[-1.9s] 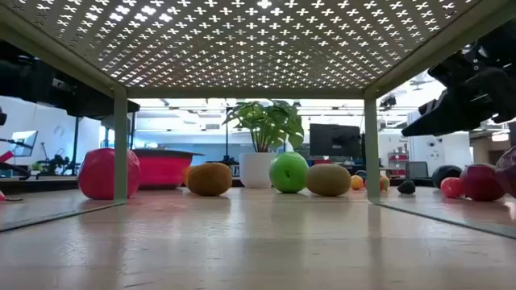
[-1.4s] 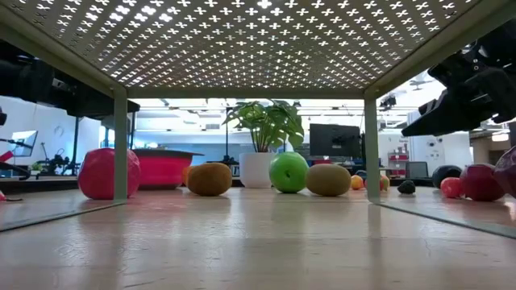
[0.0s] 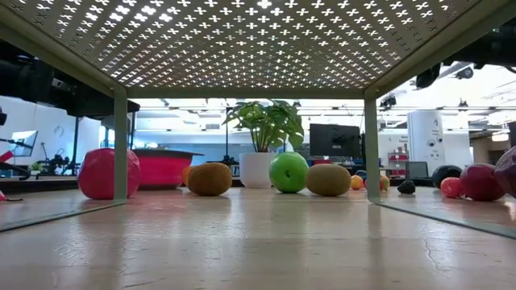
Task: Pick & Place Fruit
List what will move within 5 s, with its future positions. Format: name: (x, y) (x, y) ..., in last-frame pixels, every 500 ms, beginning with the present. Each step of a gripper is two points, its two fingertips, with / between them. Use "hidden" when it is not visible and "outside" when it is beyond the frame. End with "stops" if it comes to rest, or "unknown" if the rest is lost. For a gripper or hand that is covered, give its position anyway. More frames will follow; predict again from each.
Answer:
red colander with grey rim: (155, 168) (155, 168) (155, 168) (155, 168) (155, 168) (155, 168) (154, 168) (148, 166) (139, 153) (145, 106) (164, 52)
left gripper: (139, 107)/(134, 109) (140, 86)/(133, 87) (142, 69)/(132, 71) (147, 74)/(131, 75) (145, 112)/(123, 110) (133, 133)/(114, 133) (131, 142)/(116, 140) (132, 149)/(121, 149) (127, 144)/(119, 144) (120, 101)/(112, 101) (121, 43)/(113, 45)
right gripper: (387, 68)/(389, 72) (382, 73)/(385, 76) (379, 76)/(382, 79) (379, 78)/(381, 81) (377, 86)/(380, 90) (378, 100)/(381, 103) (378, 101)/(381, 104) (378, 101)/(381, 104) stops

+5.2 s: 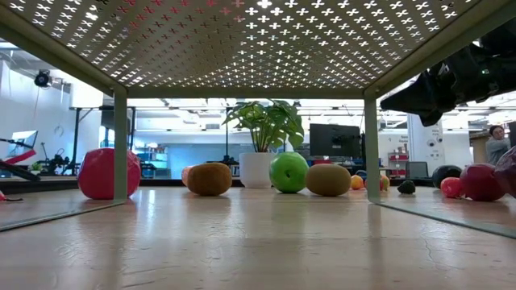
red colander with grey rim: (171, 31) (173, 27) (175, 24) (177, 21) stops
left gripper: (123, 20)/(114, 22) (124, 17)/(115, 18) (126, 13)/(116, 15) (127, 10)/(118, 11) (128, 10)/(118, 11) (131, 9)/(115, 11) (134, 8)/(111, 11) outside outside outside outside

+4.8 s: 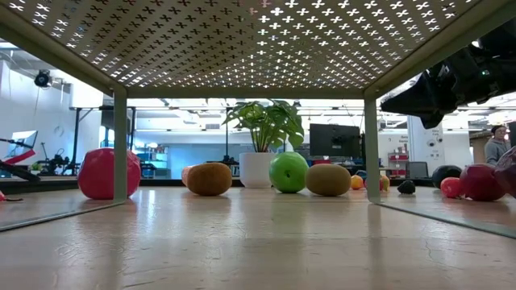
small red fruit with stem: (1, 196) (1, 196) (1, 196) (1, 196) (1, 196) (1, 196) (1, 195) (1, 194) (1, 179) (1, 153) hidden
left gripper: outside (36, 95)/(24, 93) (13, 117)/(4, 115) (7, 134)/(0, 133) (6, 152)/(0, 151) (5, 167)/(0, 167) (3, 176)/(0, 176) (1, 185)/(0, 185) (1, 173)/(0, 173) (1, 147)/(0, 147) outside

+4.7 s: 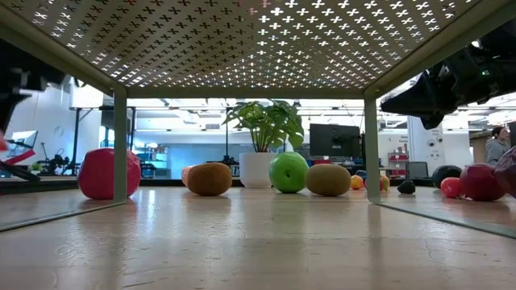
right gripper: (380, 106)/(382, 110) (385, 96)/(387, 100) (390, 87)/(392, 90) (395, 81)/(397, 84) (399, 82)/(402, 86) (404, 84)/(407, 87) stops

